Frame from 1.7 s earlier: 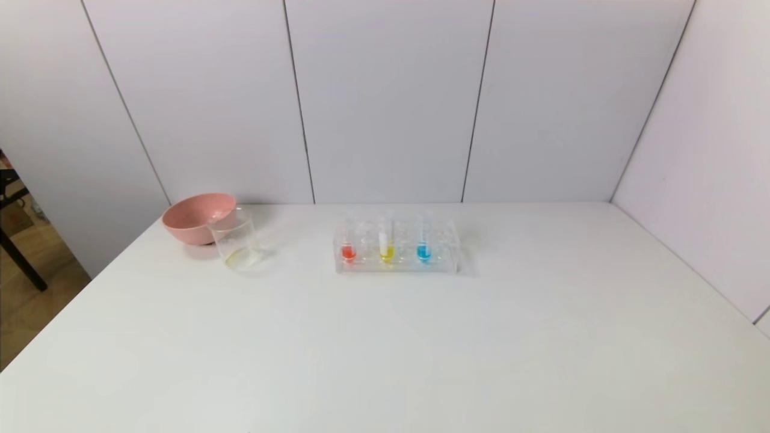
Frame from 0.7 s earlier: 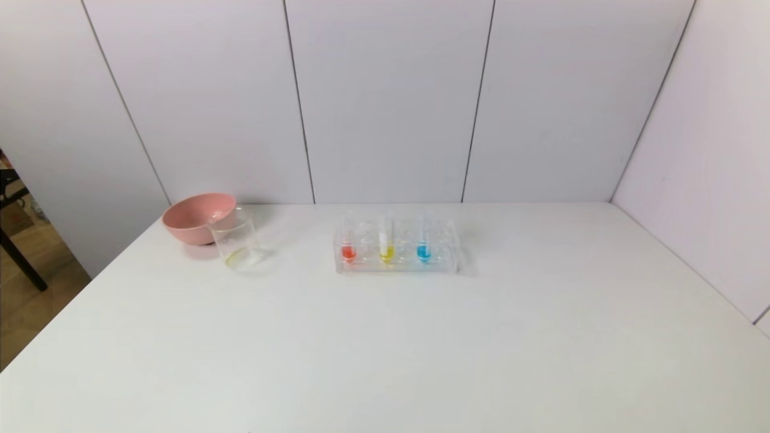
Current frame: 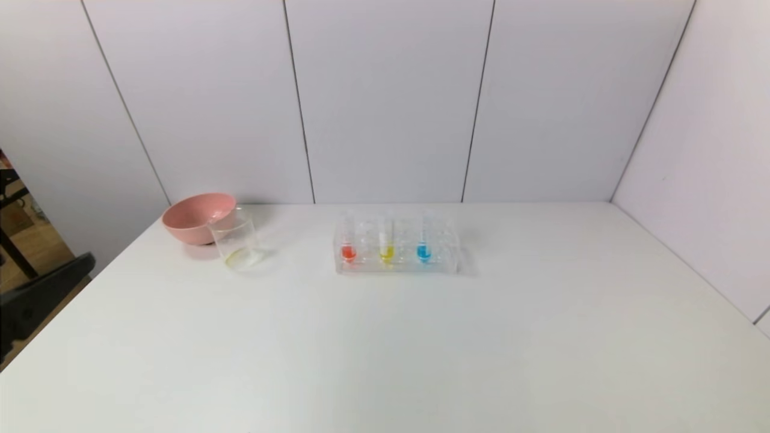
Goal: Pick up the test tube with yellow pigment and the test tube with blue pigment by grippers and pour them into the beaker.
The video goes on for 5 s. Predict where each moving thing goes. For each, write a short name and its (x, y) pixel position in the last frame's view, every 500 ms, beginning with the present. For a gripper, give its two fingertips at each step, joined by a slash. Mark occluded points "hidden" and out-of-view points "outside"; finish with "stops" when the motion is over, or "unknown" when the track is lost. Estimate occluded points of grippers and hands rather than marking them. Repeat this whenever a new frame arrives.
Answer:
robot's left gripper: (18, 258)/(97, 256) (193, 198)/(260, 196) (294, 222)/(356, 218) (342, 237)/(399, 235) (356, 233)/(407, 230) (354, 229)/(403, 227) (356, 225)/(405, 222) (357, 218)/(405, 215) (355, 221)/(400, 218) (354, 222)/(394, 219) (370, 222)/(383, 221)

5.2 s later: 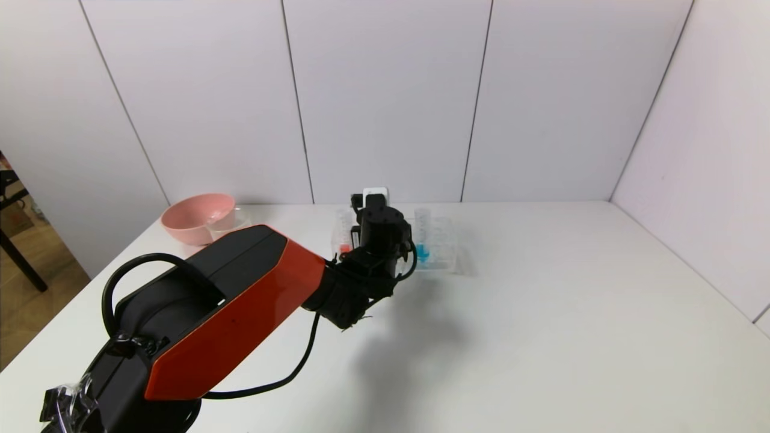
test tube with yellow pigment: hidden hidden hidden hidden hidden (297, 171) (242, 173) (200, 181) (179, 184) (172, 182) (165, 182)
robot's left gripper: (370, 222)/(383, 221) (370, 220)/(383, 220) (371, 199)/(385, 199) (380, 180)/(396, 180) (366, 163)/(382, 162) (298, 150)/(315, 149) (236, 156)/(252, 155) (194, 167)/(210, 165) (177, 170)/(194, 167) (169, 168)/(185, 166) (166, 167)/(182, 166)

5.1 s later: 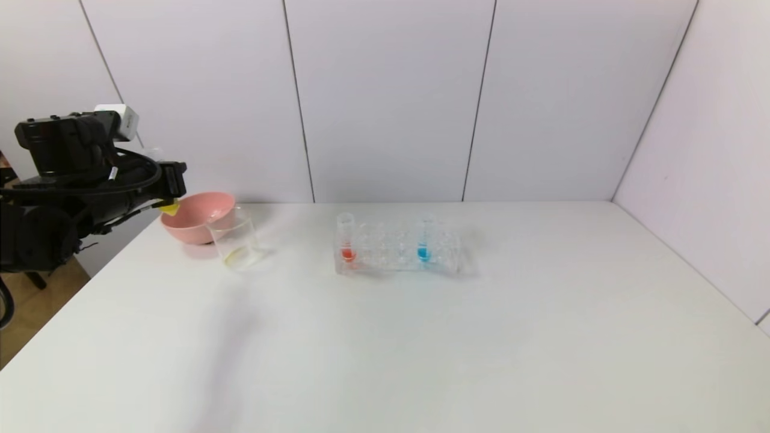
test tube with yellow pigment: (162, 182) (167, 185) (167, 194) (154, 200) (154, 200) (155, 201) (162, 202) (168, 203) (174, 203) stops
robot's left gripper: (166, 167)/(182, 167) (176, 170)/(190, 171) (185, 181)/(196, 187) (177, 191)/(183, 202) (181, 192)/(184, 205) (183, 194)/(184, 207) (185, 196)/(184, 210) (199, 194)/(197, 207) (205, 197)/(203, 210) stops

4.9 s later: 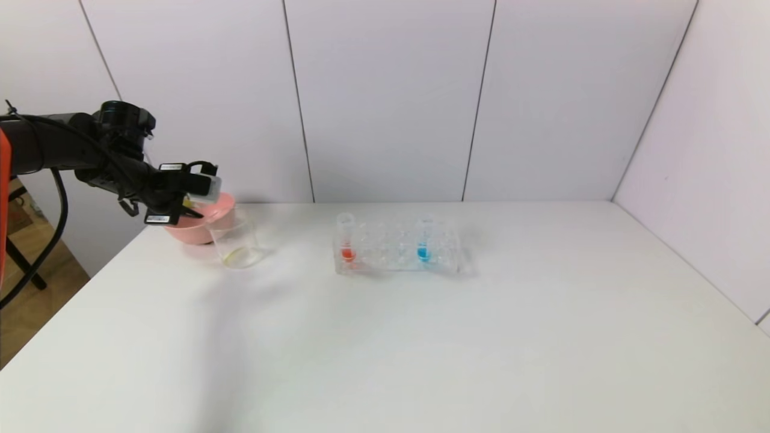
test tube with yellow pigment: (180, 202) (177, 209) (173, 214) (172, 215) (173, 215) (175, 216) (180, 216) (182, 216) (183, 217) stops
robot's left gripper: (202, 200)/(200, 213) (199, 209)/(196, 222) (193, 216)/(190, 230) (190, 219)/(187, 232) (189, 219)/(187, 232) (190, 219)/(188, 232) (189, 220)/(188, 232) (190, 220)/(190, 233) stops

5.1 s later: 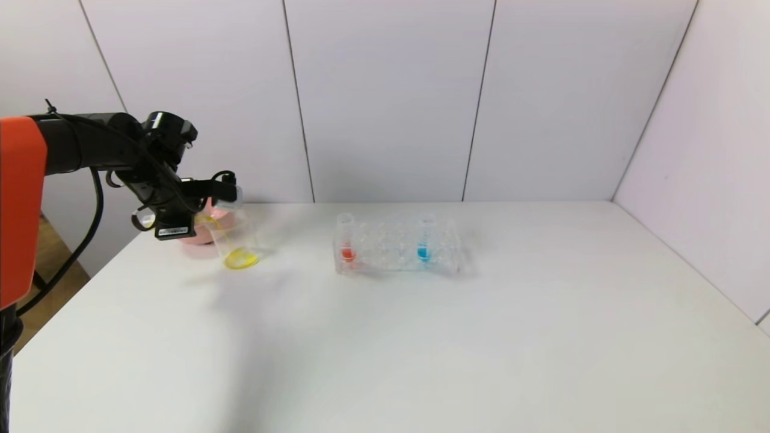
test tube with yellow pigment: (189, 216) (190, 216) (190, 216) (191, 215) (191, 214) (192, 214) (192, 214) (186, 206) (169, 179) (147, 149) (139, 145)
robot's left gripper: (194, 219)/(194, 231) (195, 218)/(194, 231) (194, 217)/(194, 230) (195, 216)/(194, 229) (194, 215)/(194, 228) (192, 214)/(192, 227) (192, 214)/(192, 227) (190, 213)/(190, 226) (192, 186)/(200, 196) (151, 133)/(167, 136) (137, 134)/(154, 134)

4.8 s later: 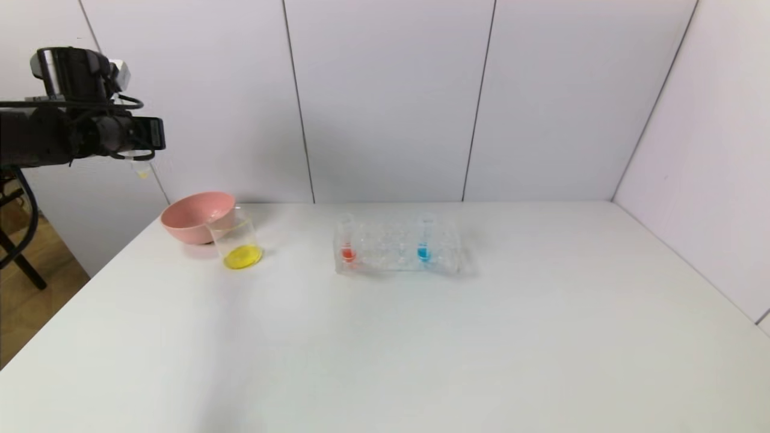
test tube with yellow pigment: (136, 142) (145, 151) (163, 169) (177, 181) (186, 188) (192, 200) (199, 212) (202, 219) (203, 218) (203, 217) hidden
robot's left gripper: (137, 133)/(154, 133) (144, 146)/(160, 146) (164, 162)/(178, 161) (173, 170)/(187, 169) (181, 174)/(194, 173) (179, 175)/(205, 172) (156, 168)/(206, 163) (124, 160)/(183, 154) (67, 162)/(140, 151) (80, 155)/(153, 137) (166, 186)/(230, 173)

